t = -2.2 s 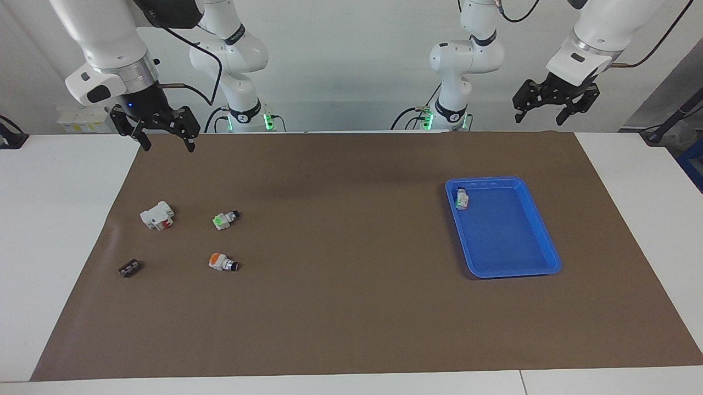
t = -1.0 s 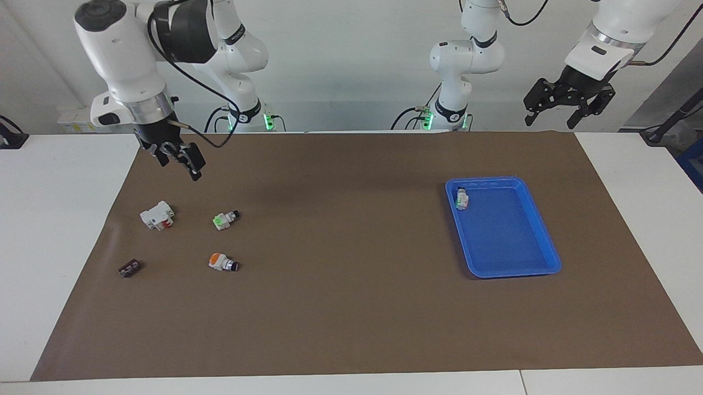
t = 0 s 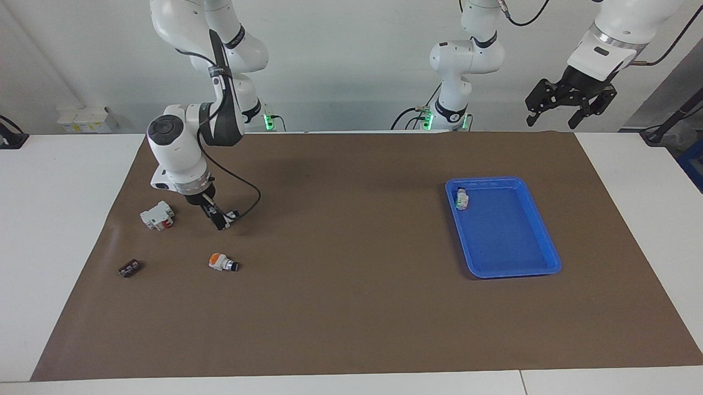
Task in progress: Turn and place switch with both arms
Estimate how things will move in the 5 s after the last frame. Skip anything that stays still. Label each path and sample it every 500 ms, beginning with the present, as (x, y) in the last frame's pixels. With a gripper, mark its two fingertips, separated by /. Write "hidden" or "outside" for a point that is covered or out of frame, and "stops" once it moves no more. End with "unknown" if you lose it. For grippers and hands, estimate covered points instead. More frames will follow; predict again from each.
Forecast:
white switch with green base and black knob: (225, 219) (225, 219) (226, 219) (249, 215) (321, 194) (377, 163) (420, 146) stops
robot's left gripper: (532, 123)/(571, 125) (532, 123)/(571, 125) (530, 124)/(567, 125) (530, 123)/(567, 123) (526, 120)/(563, 121) (497, 127)/(531, 131) (470, 121)/(491, 125) (459, 127)/(465, 126) (444, 130)/(450, 129) (439, 137)/(445, 136) (434, 145)/(440, 143)
robot's right gripper: (206, 209)/(222, 228) (213, 214)/(226, 234) (221, 218)/(229, 230) (245, 216)/(248, 226) (325, 193)/(325, 206) (380, 162)/(381, 175) (422, 146)/(423, 159) stops

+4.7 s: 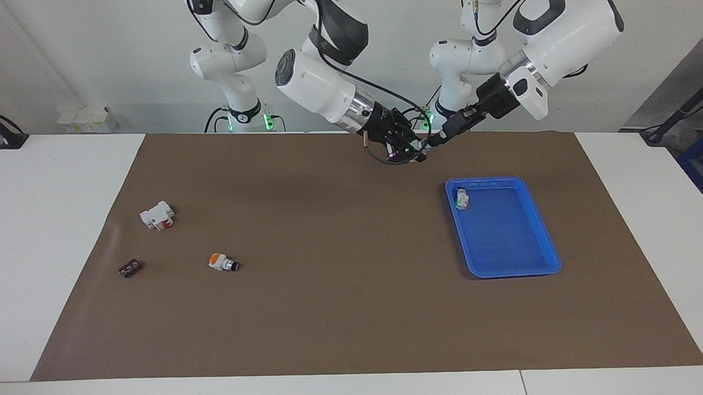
white switch with green base and black knob: (421, 145) (418, 148) (417, 149) (416, 149) (417, 149) (419, 148) (420, 146) (425, 149) (437, 155) (459, 169) (478, 182)
robot's left gripper: (435, 142)/(441, 141) (433, 144)/(438, 143) (425, 142)/(430, 141) (426, 142)/(428, 142) (428, 141)/(431, 142) (432, 141)/(434, 144) (434, 140)/(436, 143) (436, 138)/(438, 141) (447, 142)/(449, 145) (471, 159)/(474, 162) (487, 168)/(490, 170)
robot's right gripper: (423, 146)/(424, 159) (421, 148)/(422, 161) (420, 150)/(420, 162) (419, 150)/(420, 163) (420, 149)/(421, 162) (422, 149)/(423, 162) (423, 147)/(424, 160) (425, 145)/(426, 158) (407, 136)/(411, 163) (335, 131)/(348, 152) (272, 159)/(299, 171)

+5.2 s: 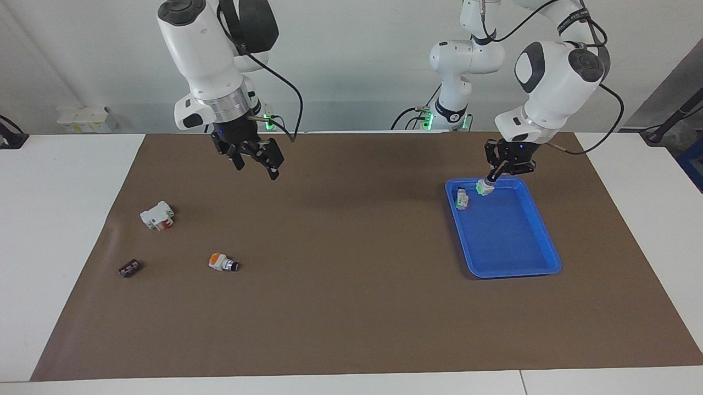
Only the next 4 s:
white switch with green base and black knob: (485, 187) (482, 198) (480, 204) stops
robot's left gripper: (493, 176)/(496, 177) (487, 194)/(490, 195) (484, 194)/(492, 198) (482, 187)/(512, 201) (497, 165)/(532, 172) (537, 139)/(574, 143) (554, 129)/(594, 131) (555, 127)/(593, 127) (551, 127)/(588, 126)
robot's right gripper: (243, 169)/(274, 177) (187, 170)/(224, 174) (148, 155)/(188, 158) (149, 141)/(189, 144) (152, 138)/(192, 142) stops

